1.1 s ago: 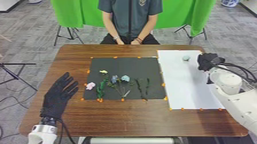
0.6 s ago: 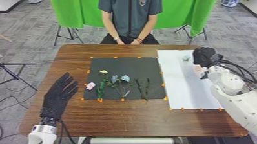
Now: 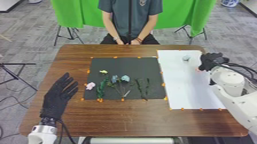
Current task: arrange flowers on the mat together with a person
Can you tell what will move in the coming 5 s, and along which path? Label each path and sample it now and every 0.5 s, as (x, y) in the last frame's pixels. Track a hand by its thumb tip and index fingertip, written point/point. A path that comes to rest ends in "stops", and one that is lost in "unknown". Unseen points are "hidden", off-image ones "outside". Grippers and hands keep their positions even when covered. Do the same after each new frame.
peach-pink flower head: (199, 69) (195, 67) (172, 68) (149, 69) (146, 71) (143, 74) (144, 74) (145, 75) (145, 78) stops
left robot hand: (78, 88)/(77, 82) (78, 88)/(78, 82) (78, 88)/(78, 82) (78, 88)/(78, 82) (78, 89)/(78, 83) (78, 89)/(78, 83) (78, 89)/(78, 83) (78, 89)/(78, 83) (77, 89)/(77, 83) (75, 89)/(75, 83) (73, 90)/(72, 83)
right robot hand: (200, 69)/(200, 66) (197, 70)/(197, 65) (175, 71)/(174, 66) (153, 71)/(150, 66) (150, 74)/(147, 68) (147, 76)/(144, 70) (147, 76)/(144, 70) (147, 76)/(144, 71) (149, 69)/(145, 64) (159, 58)/(157, 53) (184, 56)/(180, 60)
human hand on the left: (124, 43)/(122, 45) (124, 43)/(122, 45) (125, 43)/(124, 45) (126, 42)/(125, 45) (126, 42)/(125, 45) (126, 42)/(125, 44) (127, 40)/(126, 44) stops

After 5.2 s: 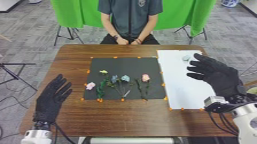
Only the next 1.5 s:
pale blue flower head: (186, 58) (186, 58) (178, 67) (162, 82)
left robot hand: (71, 90)/(71, 83) (74, 88)/(73, 81) (75, 88)/(75, 81) (76, 88)/(76, 82)
right robot hand: (194, 55)/(190, 62) (193, 55)/(189, 63) (191, 56)/(187, 64) (188, 57)/(184, 64)
human hand on the left: (128, 41)/(127, 44) (169, 53)/(173, 51) (176, 66)/(182, 64) (164, 74)/(168, 76)

